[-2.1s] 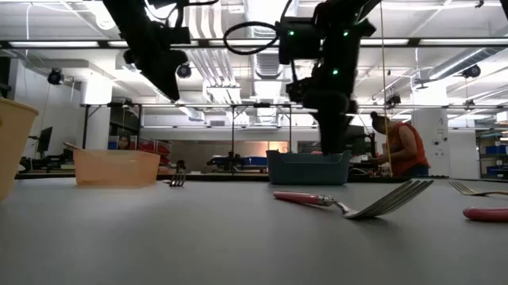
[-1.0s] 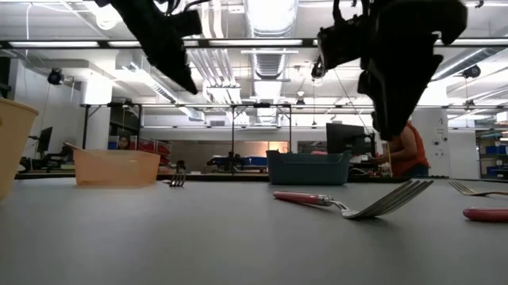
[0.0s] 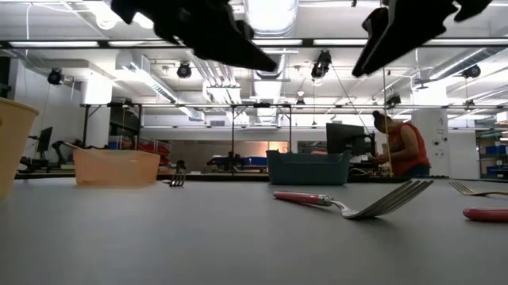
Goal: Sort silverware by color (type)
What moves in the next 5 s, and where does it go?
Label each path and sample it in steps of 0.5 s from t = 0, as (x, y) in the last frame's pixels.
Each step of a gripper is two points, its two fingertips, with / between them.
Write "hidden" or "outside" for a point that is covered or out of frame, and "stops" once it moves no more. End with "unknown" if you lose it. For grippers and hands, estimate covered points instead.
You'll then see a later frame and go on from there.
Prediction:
pink-handled fork: (353, 204) (353, 204) (353, 204) (352, 204) (344, 201) (274, 89) (123, 34) (76, 56) (50, 67) hidden hidden
robot's left gripper: (270, 69)/(267, 67) (319, 121)/(313, 125) (323, 178)/(303, 185) (323, 203)/(309, 206) (315, 198)/(312, 198) (258, 93)/(255, 92) (123, 45)/(119, 40) (34, 51)/(29, 46) (14, 61)/(8, 55) outside outside
robot's right gripper: (368, 73)/(357, 76) (371, 30)/(362, 43) (374, 32)/(363, 45) (373, 37)/(362, 50) (369, 37)/(359, 49) (341, 47)/(339, 53) (307, 40)/(311, 43) (306, 64)/(310, 63) (303, 69)/(306, 70) stops

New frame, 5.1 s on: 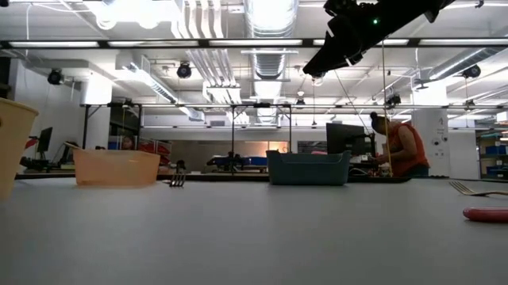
robot's left gripper: outside outside outside outside outside outside outside outside outside outside (145, 29)/(139, 27)

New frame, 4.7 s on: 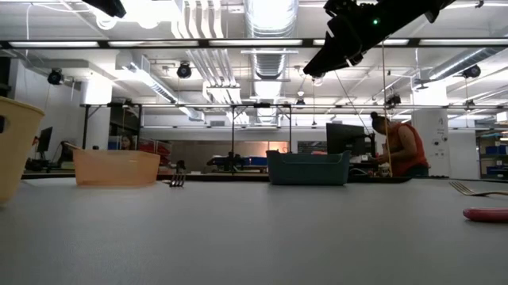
robot's left gripper: (124, 16)/(118, 15) (148, 48)/(145, 46) (143, 44)/(141, 43) (146, 27)/(144, 26) (147, 23)/(145, 22) (152, 28)/(151, 27) (155, 34)/(155, 34) (157, 12)/(156, 12) (157, 1)/(157, 0) stops
robot's right gripper: (304, 72)/(308, 73) (304, 72)/(308, 74) (303, 71)/(308, 74) (300, 65)/(307, 72) (300, 60)/(306, 70) (298, 41)/(304, 59) (289, 50)/(297, 69) (314, 110)/(325, 117) (387, 135)/(398, 137) outside outside

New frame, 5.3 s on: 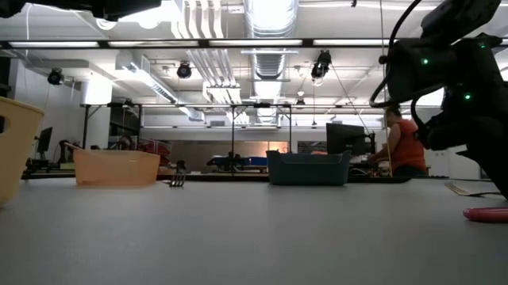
gold fork: (485, 192) (460, 180) (331, 101) (270, 63) (258, 50) (254, 35) (248, 26) (248, 23) (248, 22) (250, 20) (236, 9)
robot's left gripper: (161, 4)/(160, 4) (166, 15)/(166, 14) (176, 17)/(175, 17) outside (196, 21)/(197, 19) (204, 39)/(208, 35) (225, 41)/(230, 38) (240, 33)/(247, 31) (245, 40)/(248, 40) (250, 34)/(251, 34) (240, 15)/(240, 15)
robot's right gripper: outside (454, 181)/(454, 181) (320, 92)/(321, 92) (264, 51)/(264, 51) (260, 43)/(261, 43) (251, 16)/(252, 16) (251, 7)/(251, 8) (251, 5)/(251, 5) (251, 4)/(252, 4) (249, 7)/(251, 10) outside/(256, 2)

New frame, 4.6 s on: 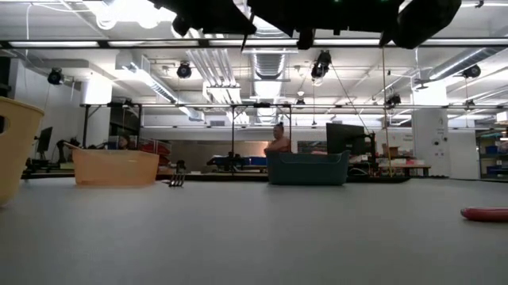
gold fork: (250, 20) (232, 10) (219, 15) (233, 24) (244, 31) (247, 33) (261, 42) (269, 60) (256, 71) (255, 69) (254, 68)
robot's left gripper: (251, 30)/(251, 30) (236, 11)/(236, 11) (220, 16)/(220, 16) (234, 42)/(234, 42) (243, 50)/(243, 50) (244, 52)/(243, 51) (245, 57)/(245, 55) (236, 53)/(243, 48) (242, 50)/(252, 48) (251, 58)/(263, 60) (254, 63)/(258, 64)
robot's right gripper: (248, 6)/(251, 11) outside/(258, 1) outside outside outside outside outside (267, 20)/(267, 20) (264, 43)/(264, 44) stops

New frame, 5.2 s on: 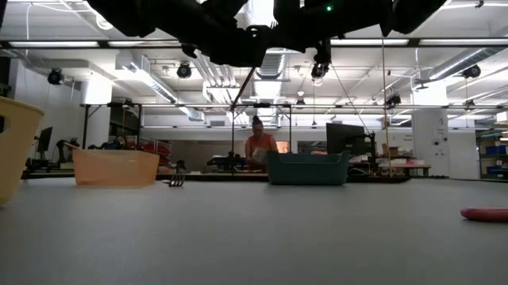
gold fork: (253, 68) (252, 68) (213, 82) (174, 96) (135, 109) (117, 121) (103, 131) (104, 135) (105, 139) (109, 142) (117, 144)
robot's left gripper: (256, 63)/(256, 63) (255, 63)/(255, 63) (244, 67)/(244, 67) (192, 78)/(192, 78) (143, 109)/(143, 109) (117, 126)/(117, 126) (107, 135)/(107, 135) (104, 148)/(104, 148) (112, 147)/(112, 147) (115, 147)/(115, 147) (125, 148)/(125, 148)
robot's right gripper: (263, 41)/(263, 41) (262, 42)/(265, 44) (263, 39)/(272, 46) (275, 41)/(285, 47) (279, 42)/(287, 47) stops

